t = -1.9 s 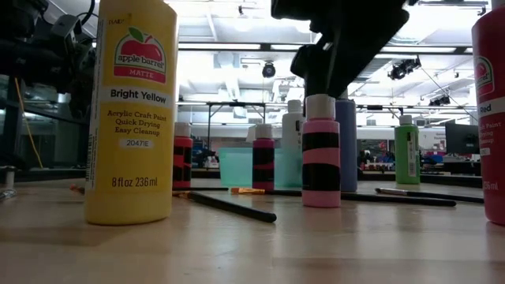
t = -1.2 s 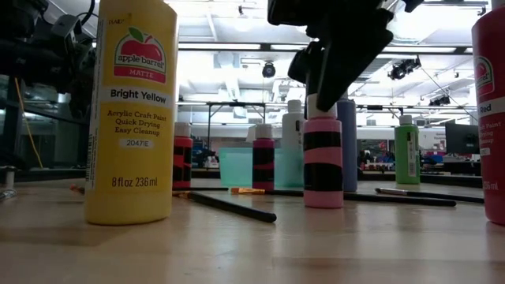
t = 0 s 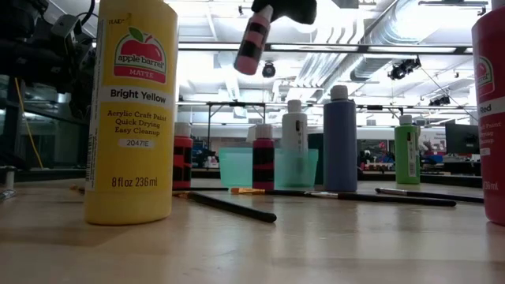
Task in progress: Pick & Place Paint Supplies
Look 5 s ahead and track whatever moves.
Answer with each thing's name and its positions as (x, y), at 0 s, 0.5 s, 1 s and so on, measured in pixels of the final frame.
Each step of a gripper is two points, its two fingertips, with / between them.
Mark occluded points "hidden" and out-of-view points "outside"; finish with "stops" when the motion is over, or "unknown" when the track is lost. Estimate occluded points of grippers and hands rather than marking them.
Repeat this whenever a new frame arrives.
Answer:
small pink paint bottle with black stripes: (253, 40) (266, 67) (271, 105) (272, 135) (272, 151) (271, 159) stops
robot's right gripper: (256, 13)/(260, 23) (265, 48)/(269, 53) (271, 90)/(277, 92) (266, 128)/(273, 129) (267, 140)/(275, 141) (268, 146)/(276, 147) (267, 145)/(280, 147) (265, 117)/(280, 122) (280, 92)/(294, 98) (313, 82)/(323, 89) (347, 55)/(353, 66)

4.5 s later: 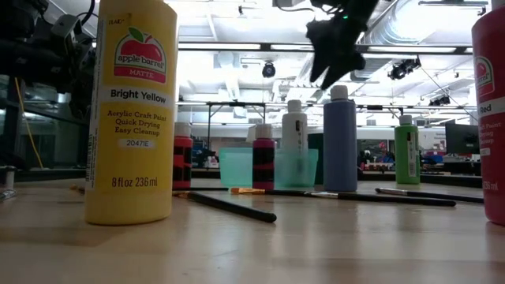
robot's right gripper: (313, 82)/(323, 89) (347, 55)/(353, 66) (356, 46)/(359, 59) (338, 33)/(346, 48) (284, 37)/(301, 53) (263, 72)/(289, 91) (259, 94)/(286, 111) (256, 96)/(283, 111) (250, 111)/(278, 119) (254, 120)/(280, 125) (252, 130)/(277, 135)

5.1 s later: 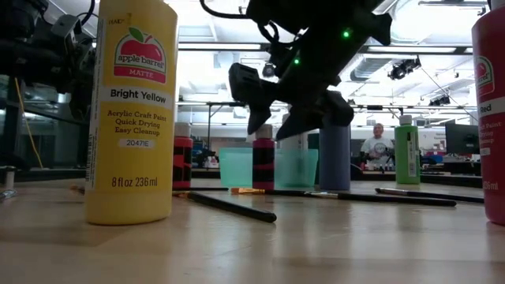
small magenta paint bottle with black stripes: (264, 159) (264, 159) (249, 151) (220, 71) (240, 42) (268, 67) (272, 102) (268, 125) (270, 140) (272, 150) (272, 157)
robot's right gripper: (251, 132)/(277, 137) (252, 140)/(267, 143) (239, 129)/(251, 133) (213, 46)/(223, 53) (232, 18)/(238, 24) (261, 54)/(266, 57) (264, 90)/(271, 92) (262, 114)/(270, 115) (263, 129)/(271, 130) (266, 139)/(274, 140) (265, 146)/(274, 147)

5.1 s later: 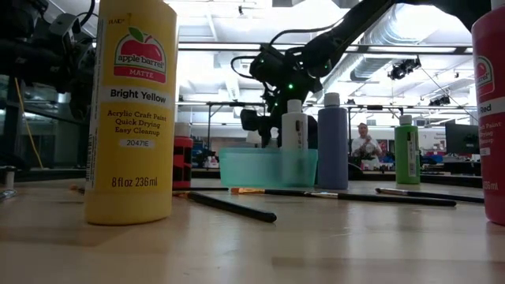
robot's right gripper: (265, 146)/(274, 147) (262, 140)/(275, 142) (258, 113)/(272, 117) (256, 65)/(266, 75) (273, 43)/(279, 59) (327, 22)/(322, 47) (385, 36)/(372, 61) (409, 40)/(392, 64) (413, 46)/(396, 68) (392, 72)/(385, 89) (392, 72)/(385, 89)

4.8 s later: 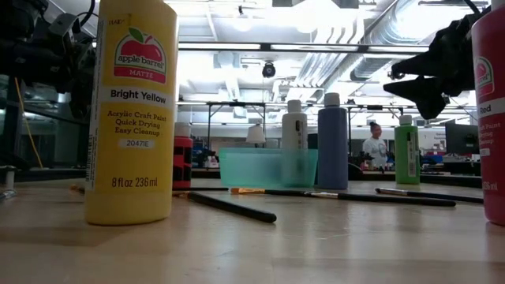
robot's left gripper: (131, 89)/(131, 78) (131, 88)/(131, 78) (133, 80)/(132, 69) (159, 48)/(159, 41) (168, 86)/(175, 83) (174, 113)/(184, 113) (165, 127)/(176, 129) (164, 137)/(174, 139) (164, 137)/(169, 138) (168, 134)/(172, 135) (186, 108)/(190, 108)

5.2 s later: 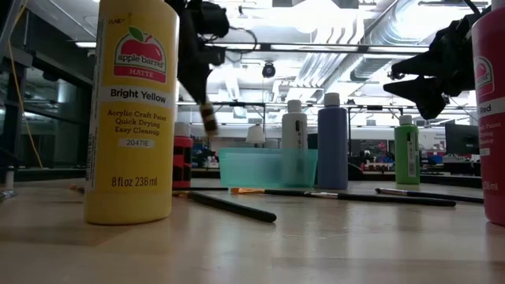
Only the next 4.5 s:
small yellow paint bottle with black stripes: (208, 118) (235, 123) (246, 139) (249, 152) (251, 157) (252, 160) stops
robot's left gripper: (201, 98)/(204, 97) (229, 103)/(232, 103) (241, 126)/(244, 126) (245, 132)/(247, 133) (247, 140)/(249, 142) (249, 140)/(251, 142) (251, 141)/(253, 143) (250, 139)/(254, 143) (232, 110)/(238, 110) (194, 95)/(202, 93)

